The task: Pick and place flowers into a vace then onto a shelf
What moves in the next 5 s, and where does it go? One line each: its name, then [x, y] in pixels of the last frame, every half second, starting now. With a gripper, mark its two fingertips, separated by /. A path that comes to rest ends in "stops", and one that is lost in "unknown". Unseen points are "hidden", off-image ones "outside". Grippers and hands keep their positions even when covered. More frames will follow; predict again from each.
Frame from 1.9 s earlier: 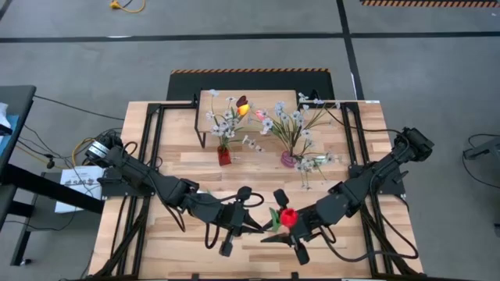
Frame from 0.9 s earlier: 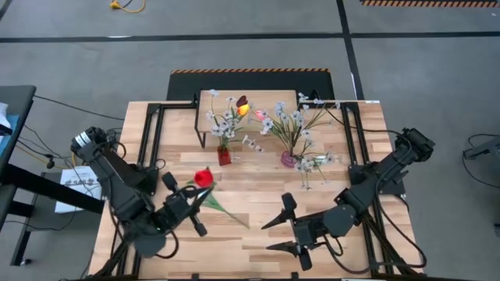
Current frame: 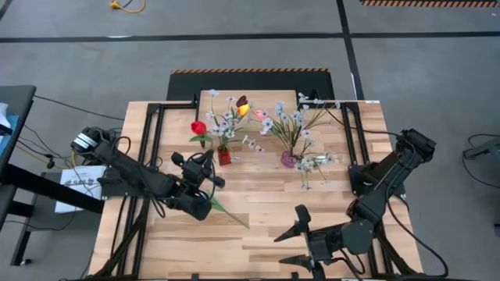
red tulip: [203, 141] [216, 162] [157, 163] [184, 144] [195, 137] [205, 130] [213, 126] [214, 131] [209, 143] stops
robot's left gripper: [213, 149]/[213, 149] [216, 167]/[216, 167] [191, 169]/[191, 169] [205, 155]/[205, 155] [218, 139]/[218, 139] [223, 137]/[223, 137] [222, 137]/[222, 137] [223, 142]/[223, 143] [220, 139]/[223, 144] [220, 143]/[223, 148] [210, 143]/[213, 148]
robot's right gripper: [279, 261]/[275, 242] [278, 259]/[274, 241] [270, 247]/[267, 229] [262, 233]/[260, 215] [260, 228]/[258, 211] stops

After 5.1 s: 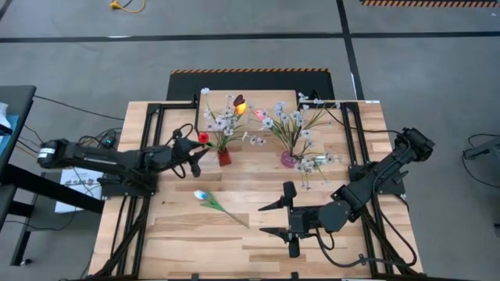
white and blue tulip: [218, 207] [218, 207] [218, 207] [218, 207] [218, 207] [217, 206] [219, 205] [220, 207] [220, 214] [223, 216] [227, 214]
robot's left gripper: [207, 143]/[210, 148] [203, 173]/[203, 179] [206, 193]/[204, 199] [208, 198]/[206, 204] [210, 198]/[208, 204] [209, 197]/[208, 201] [207, 199]/[207, 199] [205, 201]/[205, 201] [207, 211]/[207, 211] [214, 212]/[214, 212] [218, 207]/[218, 207]
robot's right gripper: [260, 228]/[258, 211] [261, 228]/[259, 211] [262, 228]/[260, 211] [263, 228]/[262, 211] [263, 228]/[262, 211] [264, 229]/[262, 212] [264, 229]/[262, 212] [263, 227]/[261, 210] [250, 230]/[247, 215] [246, 236]/[243, 221] [245, 235]/[243, 221]

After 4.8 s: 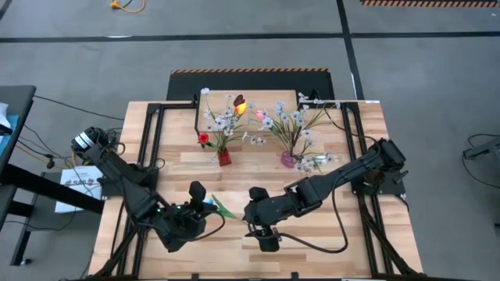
white and blue tulip: [227, 213] [227, 214] [228, 215] [223, 203] [216, 187] [211, 181] [210, 187] [209, 193] [208, 198] stops
robot's left gripper: [217, 207]/[217, 208] [219, 208]/[219, 208] [222, 208]/[222, 209] [214, 196]/[216, 204] [199, 199]/[204, 209] [206, 189]/[209, 197] [207, 193]/[206, 197] [216, 200]/[214, 204] [227, 184]/[223, 196] [230, 186]/[225, 198] [231, 186]/[227, 198]
robot's right gripper: [246, 236]/[243, 221] [245, 226]/[245, 223] [247, 220]/[246, 220] [244, 213]/[244, 213] [234, 195]/[234, 195] [230, 185]/[230, 185] [237, 192]/[237, 192] [228, 193]/[228, 193] stops

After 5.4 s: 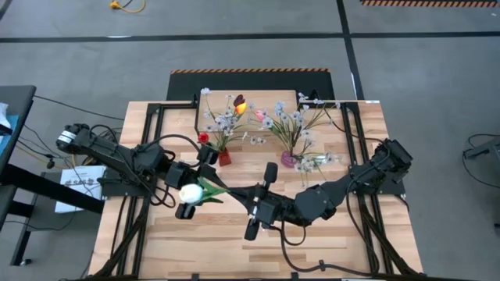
white and blue tulip: [206, 193] [206, 190] [209, 188] [211, 167] [213, 143] [209, 148] [203, 173] [216, 175] [222, 158] [227, 143] [227, 140]
robot's left gripper: [228, 189]/[223, 201] [227, 192]/[225, 197] [227, 192]/[227, 192] [235, 175]/[235, 175] [217, 130]/[217, 130] [219, 146]/[219, 146] [210, 174]/[210, 174] [219, 177]/[219, 177] [231, 158]/[231, 158] [227, 145]/[227, 145] [228, 142]/[228, 142]
robot's right gripper: [228, 189]/[228, 189] [227, 190]/[227, 190] [227, 193]/[228, 190] [246, 185]/[253, 174] [277, 162]/[286, 151] [308, 133]/[317, 122] [312, 123]/[321, 112] [321, 108]/[330, 98] stops

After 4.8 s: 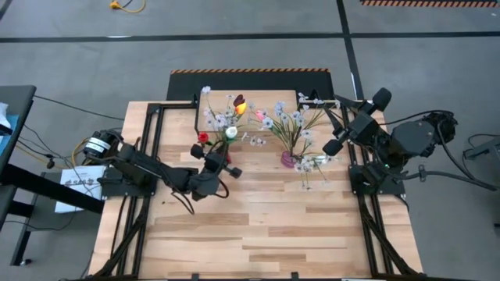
white and blue tulip: [227, 140] [227, 140] [230, 141] [231, 143] [238, 143] [244, 142] stops
robot's left gripper: [228, 142]/[228, 142] [227, 143]/[227, 143] [225, 142]/[228, 144] [224, 141]/[228, 143] [227, 149]/[231, 151] [233, 151]/[236, 154] [238, 157]/[240, 161] [237, 154]/[239, 158] [246, 161]/[248, 165] [232, 170]/[235, 176] [176, 148]/[176, 155]
robot's right gripper: [323, 106]/[333, 96] [323, 106]/[333, 96] [323, 106]/[333, 96] [323, 106]/[333, 96] [323, 106]/[333, 96] [323, 106]/[333, 96] [323, 106]/[333, 96] [324, 105]/[333, 95] [324, 105]/[333, 95] [327, 102]/[337, 93] [340, 134]/[342, 124]

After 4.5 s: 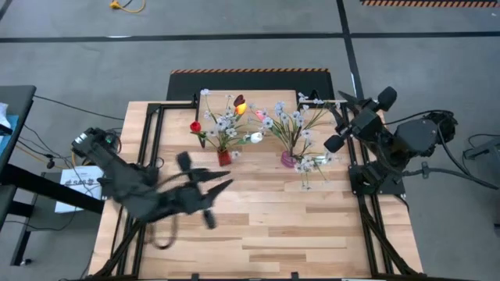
robot's left gripper: [232, 170]/[235, 176] [176, 148]/[176, 155] [172, 159]/[171, 164] [174, 160]/[174, 165] [174, 163]/[174, 168] [174, 166]/[174, 172] [174, 171]/[173, 177] [173, 175]/[172, 181] [173, 178]/[171, 183] [172, 179]/[171, 185] [172, 182]/[170, 187]
robot's right gripper: [327, 102]/[337, 93] [340, 134]/[342, 124] [360, 178]/[358, 167] [358, 241]/[356, 230] [326, 222]/[327, 213] [294, 229]/[295, 221] [287, 239]/[291, 233] [293, 225]/[298, 222] [286, 216]/[291, 214] [294, 206]/[300, 204] [293, 204]/[301, 200]

